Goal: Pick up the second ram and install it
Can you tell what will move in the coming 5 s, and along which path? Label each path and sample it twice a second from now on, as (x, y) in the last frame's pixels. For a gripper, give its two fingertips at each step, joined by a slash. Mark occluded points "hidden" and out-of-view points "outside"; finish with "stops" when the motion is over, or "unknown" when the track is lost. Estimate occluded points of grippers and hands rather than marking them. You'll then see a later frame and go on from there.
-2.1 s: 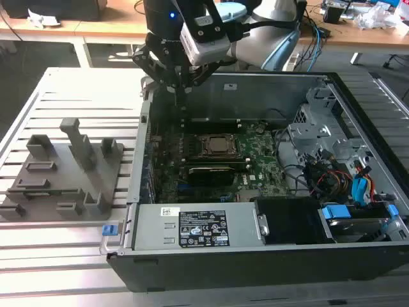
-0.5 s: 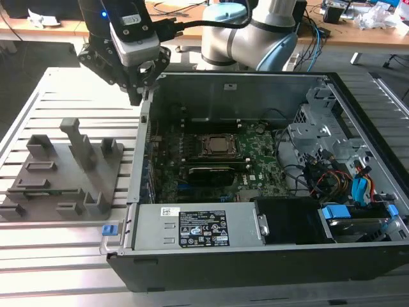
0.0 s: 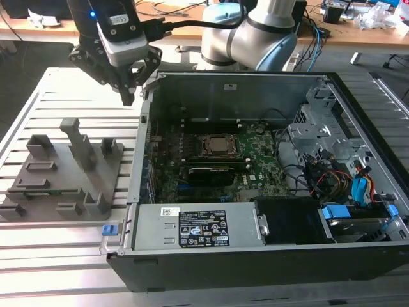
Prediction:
gripper: (124, 118)/(124, 118) (115, 118)/(115, 118) (101, 118)/(101, 118) (90, 119)/(90, 119) (78, 119)/(77, 119) (64, 119)/(64, 119) (53, 120)/(52, 120) (40, 120)/(40, 120) (31, 120)/(30, 120) (19, 121)/(19, 121) (9, 121)/(8, 121)

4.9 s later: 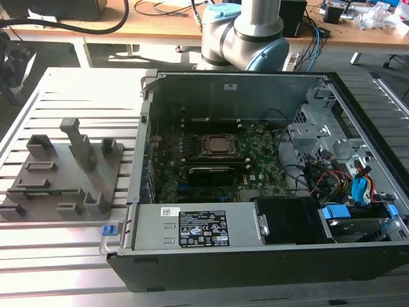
gripper: (11, 121)/(11, 121) outside outside outside outside outside (2, 134)/(1, 134) stops

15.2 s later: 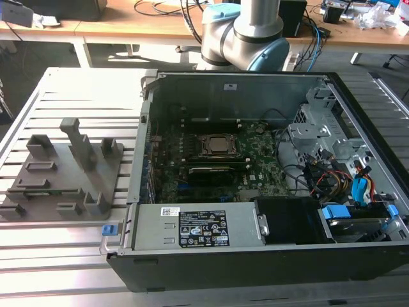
gripper: (0, 139)/(0, 140) (0, 139)/(0, 139) (0, 139)/(0, 139) (1, 139)/(0, 139) (1, 139)/(0, 139) (1, 138)/(0, 140) (5, 133)/outside (7, 135)/outside (9, 139)/(1, 151) (13, 143)/(5, 155) (15, 147)/(8, 159)

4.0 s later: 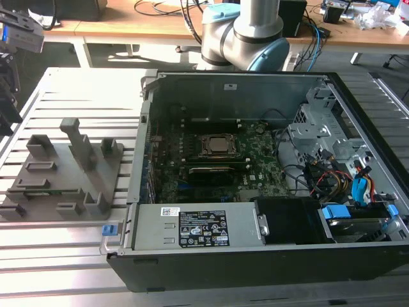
gripper: (9, 139)/(1, 151) (13, 143)/(5, 155) (15, 147)/(8, 159) (17, 150)/(10, 162) (20, 153)/(12, 165) (23, 157)/(16, 169) (27, 162)/(20, 174) (30, 166)/(23, 178) (32, 169)/(26, 181) (34, 172)/(27, 183) (35, 173)/(28, 185)

